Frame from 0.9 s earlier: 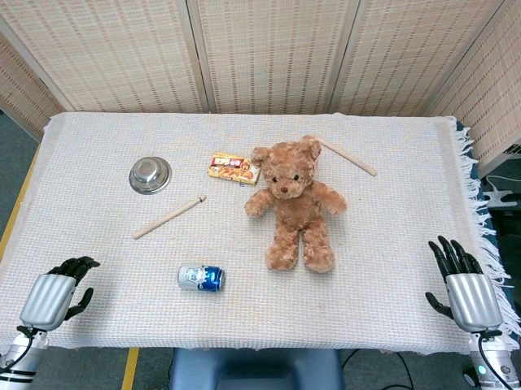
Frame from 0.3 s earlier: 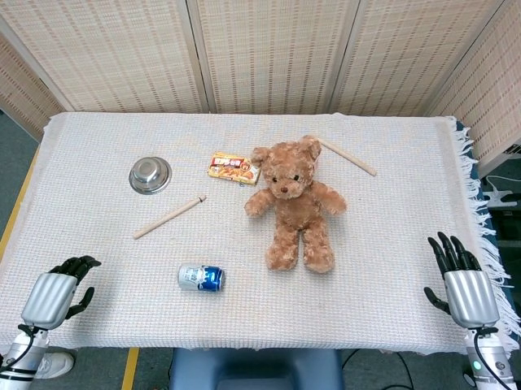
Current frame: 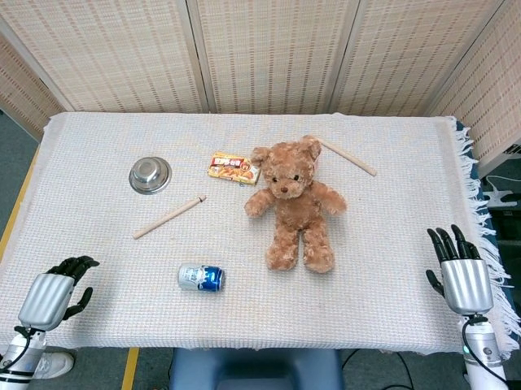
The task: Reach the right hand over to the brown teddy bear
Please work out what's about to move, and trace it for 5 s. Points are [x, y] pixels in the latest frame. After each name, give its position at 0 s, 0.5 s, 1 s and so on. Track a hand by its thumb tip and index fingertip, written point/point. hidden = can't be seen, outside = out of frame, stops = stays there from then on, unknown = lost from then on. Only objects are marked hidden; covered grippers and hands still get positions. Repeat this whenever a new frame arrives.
left robot hand: [90, 288]/[99, 263] [92, 290]/[101, 265] [92, 290]/[101, 266] [93, 291]/[102, 266] [93, 292]/[102, 267] [93, 292]/[103, 268] [95, 293]/[105, 269] stops
right robot hand: [428, 271]/[428, 230] [382, 246]/[374, 214] [351, 241]/[342, 216] [348, 226]/[341, 202] [340, 219]/[334, 196] [339, 218]/[334, 197] [340, 215]/[336, 196] [340, 214]/[338, 196] [342, 215]/[339, 197] [344, 214]/[341, 197] [345, 209]/[342, 194]

